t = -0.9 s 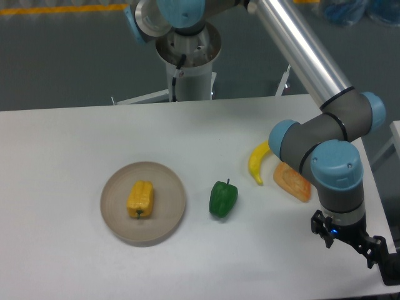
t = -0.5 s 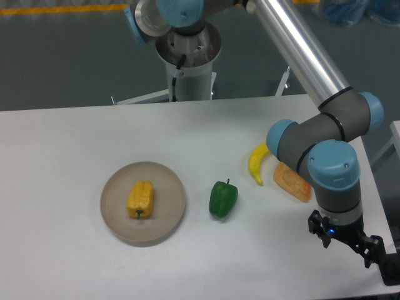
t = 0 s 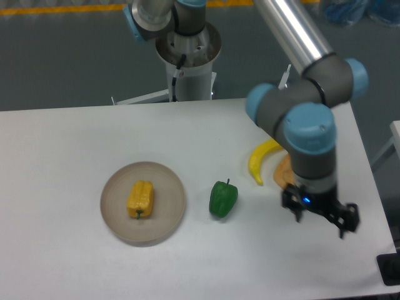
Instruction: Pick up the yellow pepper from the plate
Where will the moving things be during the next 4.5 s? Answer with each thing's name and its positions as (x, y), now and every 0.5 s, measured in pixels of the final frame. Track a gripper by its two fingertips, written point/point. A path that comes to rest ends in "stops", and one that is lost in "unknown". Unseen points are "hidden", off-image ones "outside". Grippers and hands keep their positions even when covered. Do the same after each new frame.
yellow pepper: (141, 199) (141, 199) (141, 199) (141, 199) (141, 199) (141, 200) (141, 199) (184, 193) (253, 188) (277, 188)
gripper: (344, 234)/(303, 219) (243, 199)/(204, 192) (179, 198)/(142, 192) (158, 194)/(125, 186) (155, 197)/(123, 189) (156, 201)/(130, 194) (148, 199)/(138, 197) (185, 192)/(174, 189) (270, 185)/(258, 181) (286, 189)/(274, 186)

